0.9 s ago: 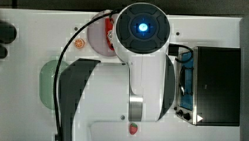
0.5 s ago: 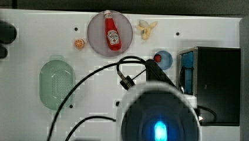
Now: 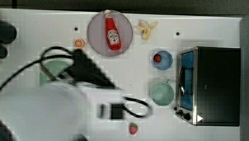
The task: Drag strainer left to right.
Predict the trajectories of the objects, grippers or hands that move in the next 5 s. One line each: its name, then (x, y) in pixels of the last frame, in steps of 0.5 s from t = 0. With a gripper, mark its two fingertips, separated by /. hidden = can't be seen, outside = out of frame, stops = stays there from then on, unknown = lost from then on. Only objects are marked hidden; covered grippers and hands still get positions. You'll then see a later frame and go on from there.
green oval strainer: (58, 85) (58, 85) (58, 85) (58, 85) (58, 85) (60, 85) (70, 85) (86, 84) (104, 82) (122, 80) (132, 83)
gripper: (106, 100)/(84, 76) (57, 94)/(43, 76) (51, 94)/(45, 76) (58, 90)/(57, 73) (67, 99)/(67, 83) (72, 93)/(71, 78) (83, 93)/(83, 77) (96, 93)/(97, 77) (111, 90)/(112, 74) (130, 89)/(133, 74) (139, 90)/(140, 75)

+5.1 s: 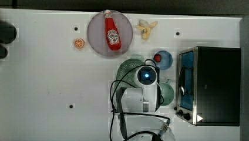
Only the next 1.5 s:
gripper: (142, 90)/(143, 75) (145, 90)/(145, 74) (146, 83)/(138, 66) (146, 79)/(133, 54)

